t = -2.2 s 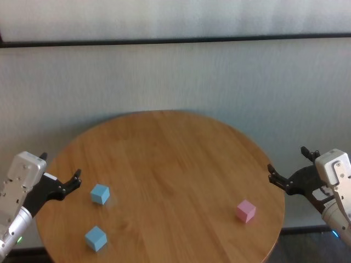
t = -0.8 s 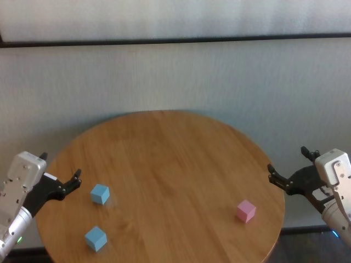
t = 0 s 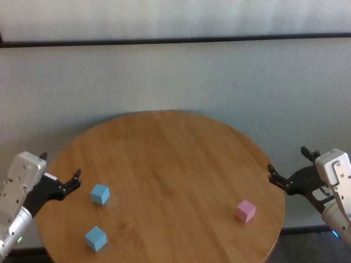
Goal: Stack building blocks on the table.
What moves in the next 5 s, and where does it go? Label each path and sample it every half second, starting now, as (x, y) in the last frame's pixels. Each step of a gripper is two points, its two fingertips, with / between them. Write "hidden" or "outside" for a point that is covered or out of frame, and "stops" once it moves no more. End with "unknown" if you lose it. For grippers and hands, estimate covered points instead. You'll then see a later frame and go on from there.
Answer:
robot's left gripper: (47, 156)/(78, 173) (45, 177)/(73, 195) (57, 200)/(81, 218) (79, 215)/(99, 236) (90, 221)/(107, 244) (92, 222)/(110, 244) (91, 220)/(111, 241) (89, 221)/(109, 240) (86, 222)/(108, 240) (87, 223)/(107, 239) (91, 225)/(105, 236)

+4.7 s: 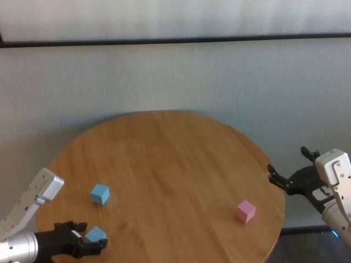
light blue cube: (96, 238) (94, 236) (94, 231) (101, 216) (117, 213) (129, 209) (141, 211) (150, 212) (153, 215) (156, 217) (156, 219)
robot's left gripper: (88, 223)/(107, 238) (92, 225)/(104, 235) (94, 221)/(103, 228) (103, 209)/(110, 217) (118, 203)/(125, 212) (132, 200)/(139, 209) (145, 201)/(151, 211) (154, 205)/(160, 214) (158, 208)/(164, 217) (158, 207)/(165, 217) (156, 204)/(167, 219)

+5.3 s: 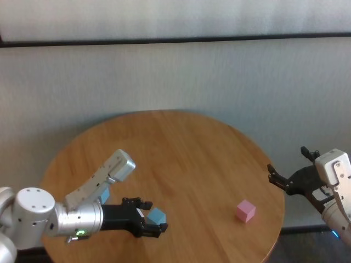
robot's left gripper: (150, 198)/(164, 217) (117, 161)/(138, 177) (74, 135)/(102, 143) (75, 135)/(103, 143) (78, 136)/(105, 145) stops
robot's right gripper: (270, 165)/(300, 150) (270, 165)/(300, 150) (269, 166)/(299, 151) (265, 183)/(294, 168) (256, 201)/(283, 187) (246, 208)/(272, 193) (240, 216)/(264, 199) (235, 216)/(259, 199) (233, 213)/(256, 196) (231, 210)/(254, 194) (232, 215)/(255, 199)

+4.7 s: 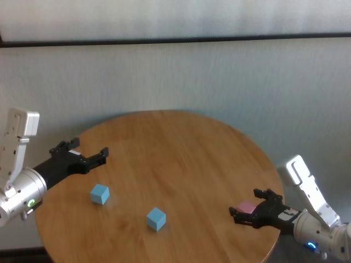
pink cube: (246, 211) (246, 211) (246, 211) (246, 211) (247, 210) (241, 206) (217, 197) (186, 196) (169, 201) (161, 205) (159, 207)
robot's right gripper: (231, 212)/(254, 196) (232, 217)/(255, 201) (232, 218)/(255, 202) (234, 217)/(253, 203) (237, 214)/(249, 205) (234, 208)/(242, 202) (207, 200)/(215, 192) (173, 203)/(181, 194) (156, 208)/(164, 200) (152, 210)/(160, 201) (152, 212)/(159, 203)

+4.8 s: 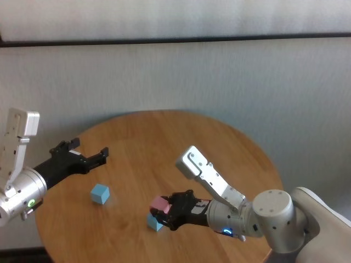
robot's left gripper: (79, 137)/(106, 147) (79, 137)/(106, 147) (79, 137)/(106, 147) (79, 137)/(106, 147) (79, 137)/(106, 147) (79, 137)/(106, 147) (79, 137)/(106, 147) (79, 137)/(106, 147) (79, 137)/(106, 147) (81, 140)/(108, 149) (86, 149)/(112, 159)
robot's right gripper: (152, 211)/(159, 203) (151, 212)/(159, 203) (150, 213)/(157, 204) (148, 214)/(155, 205) (147, 214)/(154, 206) (145, 216)/(155, 205) (142, 215)/(158, 197) (145, 192)/(166, 170) (179, 149)/(204, 131) (205, 130)/(233, 114) (202, 132)/(229, 116)

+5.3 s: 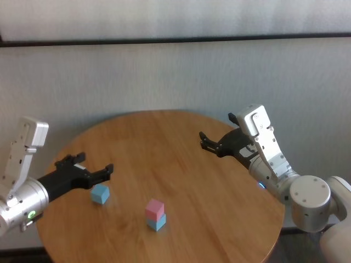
robot's left gripper: (87, 154)/(113, 166) (91, 161)/(115, 175) (87, 167)/(111, 179) (84, 172)/(108, 183) (86, 176)/(110, 186) (87, 177)/(111, 187) (86, 177)/(110, 188) (87, 179)/(111, 189) stops

